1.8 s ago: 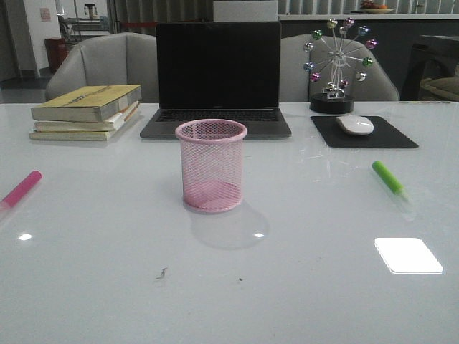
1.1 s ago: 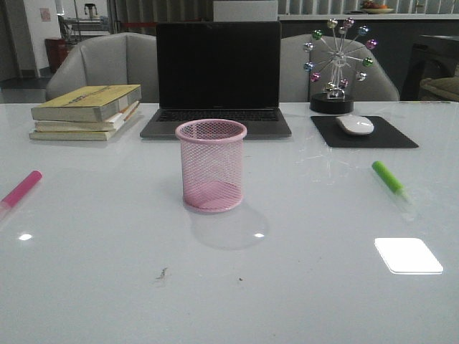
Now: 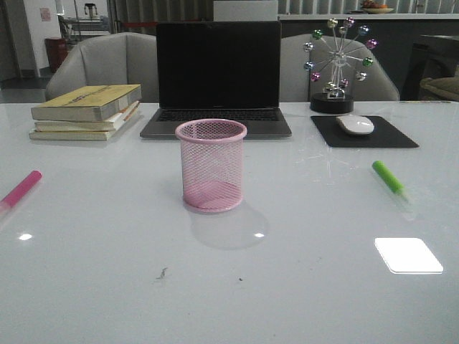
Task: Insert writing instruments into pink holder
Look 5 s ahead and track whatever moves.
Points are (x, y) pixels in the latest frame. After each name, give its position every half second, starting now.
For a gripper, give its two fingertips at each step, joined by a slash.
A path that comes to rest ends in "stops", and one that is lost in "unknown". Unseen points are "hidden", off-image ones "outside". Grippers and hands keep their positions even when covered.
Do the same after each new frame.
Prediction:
robot's right gripper: outside outside outside outside outside (414, 92)/(454, 92) (386, 152)/(421, 152) (378, 173)/(411, 174) (376, 172)/(409, 173) (376, 186)/(409, 187) (382, 188)/(401, 188)

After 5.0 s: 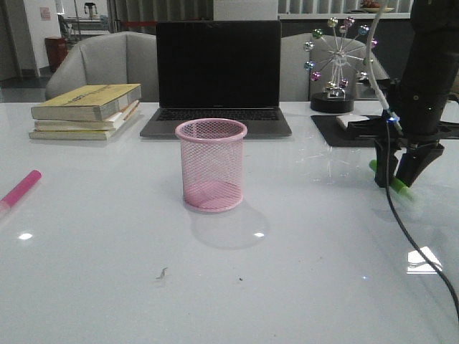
green highlighter pen: (393, 182) (357, 120) (293, 59) (215, 37) (195, 67) (196, 78) (196, 82) (202, 128) (204, 152) stops
robot's right gripper: (382, 188)/(401, 188) (361, 154)/(379, 155) (284, 54)/(301, 55) (194, 15)/(212, 16) (181, 64)/(200, 63) (186, 81)/(205, 80) (186, 81)/(205, 80) (184, 81)/(207, 80) (205, 81)/(227, 79) outside outside

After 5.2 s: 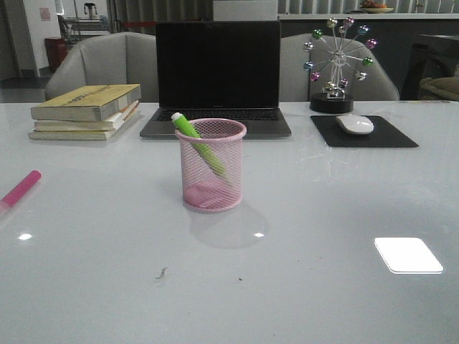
pink highlighter pen: (16, 194) (16, 194) (16, 194) (16, 194) (16, 194) (16, 194) (16, 194) (21, 194) (71, 139) (133, 70) (194, 2)
robot's left gripper: outside outside outside outside outside/(32, 147) outside/(33, 182) (5, 187)/(38, 188) (17, 202)/(32, 202) (56, 174)/(70, 175) (107, 17)/(121, 15) outside

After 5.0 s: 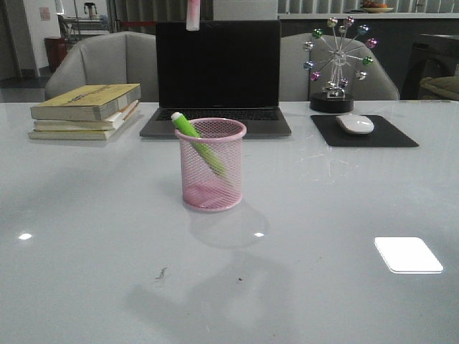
pink highlighter pen: (194, 1) (212, 54) (218, 82) (218, 112) (218, 153) stops
robot's left gripper: outside (198, 37)/(211, 31) (223, 76)/(236, 71) (217, 91)/(232, 86) (212, 94)/(243, 88) outside outside outside outside outside outside

